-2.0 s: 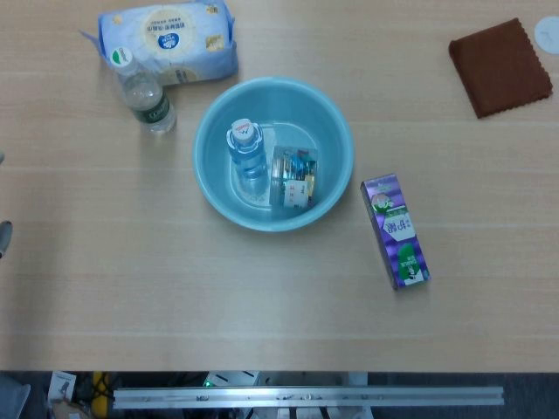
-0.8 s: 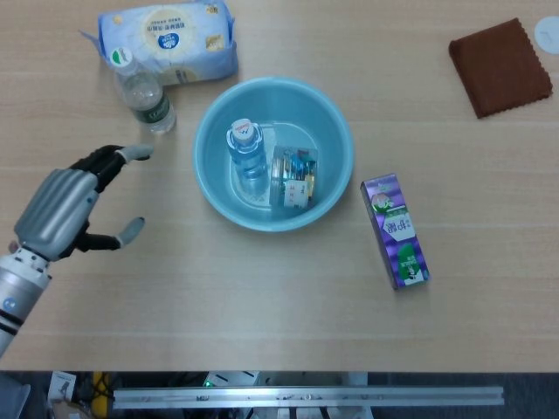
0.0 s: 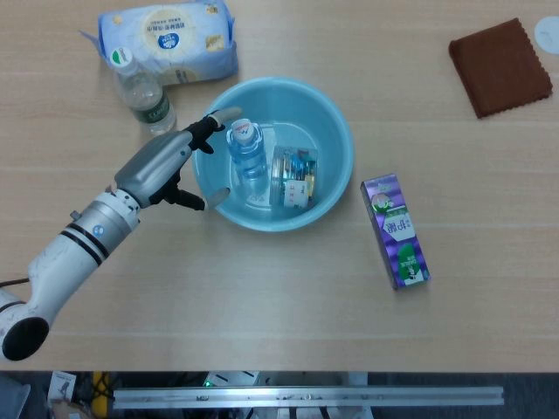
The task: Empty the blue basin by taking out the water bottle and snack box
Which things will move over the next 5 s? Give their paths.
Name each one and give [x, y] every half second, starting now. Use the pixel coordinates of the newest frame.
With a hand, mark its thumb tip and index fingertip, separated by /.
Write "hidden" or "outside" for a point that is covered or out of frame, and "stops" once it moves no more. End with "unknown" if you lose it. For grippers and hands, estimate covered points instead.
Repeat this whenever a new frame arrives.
clear blue water bottle: [249, 158] [256, 162] [259, 166] [259, 168] [258, 169] [258, 169] [254, 159] [227, 144] [170, 135] [122, 166] [117, 179]
left robot hand: [228, 190]/[240, 111] [249, 179]/[262, 104] [265, 173]/[279, 101] [273, 173]/[285, 111] [275, 170]/[288, 128] [276, 169]/[286, 139] [274, 160]/[283, 134] [246, 151]/[256, 120] [188, 149]/[199, 108] [143, 171]/[147, 139] [137, 185]/[142, 149]

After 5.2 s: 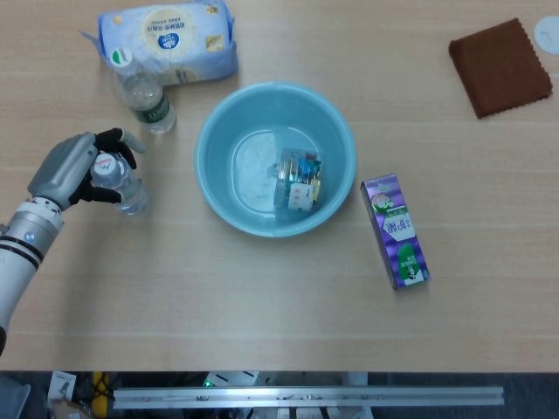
clear blue water bottle: [120, 182] [130, 194] [134, 206] [138, 211] [144, 216] stops
left robot hand: [138, 189]/[144, 151] [135, 196]/[140, 145] [139, 208]/[143, 153] [144, 217]/[143, 140] [144, 219]/[145, 132] [102, 199]/[105, 115] [62, 203]/[63, 122] [37, 216]/[31, 135] [23, 221]/[12, 138] [18, 222]/[5, 139] [15, 223]/[1, 139]
right robot hand: outside outside outside outside outside [519, 175]/[504, 114] [431, 179]/[400, 131] [347, 183]/[309, 151] [319, 187]/[283, 163] [314, 190]/[273, 169] [308, 191]/[268, 172]

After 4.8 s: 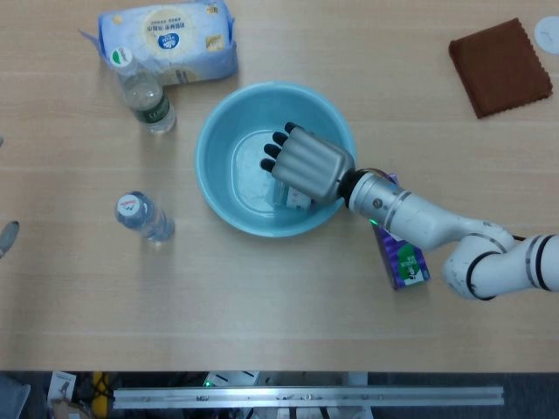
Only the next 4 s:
clear plastic snack box: [297, 180] [289, 181] [290, 164] [367, 125] [421, 137] [423, 147] [417, 150] stops
left robot hand: [16, 223]/[2, 140] [14, 223]/[0, 139] [19, 218]/[4, 133] [31, 215]/[19, 129] [41, 219]/[32, 134] [43, 221]/[34, 137] [44, 223]/[36, 138] [40, 215]/[34, 131] [32, 213]/[27, 132]
right robot hand: [310, 190]/[269, 172] [304, 192]/[266, 172] [310, 176]/[270, 148] [388, 138]/[353, 100] [439, 150]/[409, 113] [443, 160]/[412, 120] [447, 158]/[403, 98] [522, 145]/[503, 84] outside

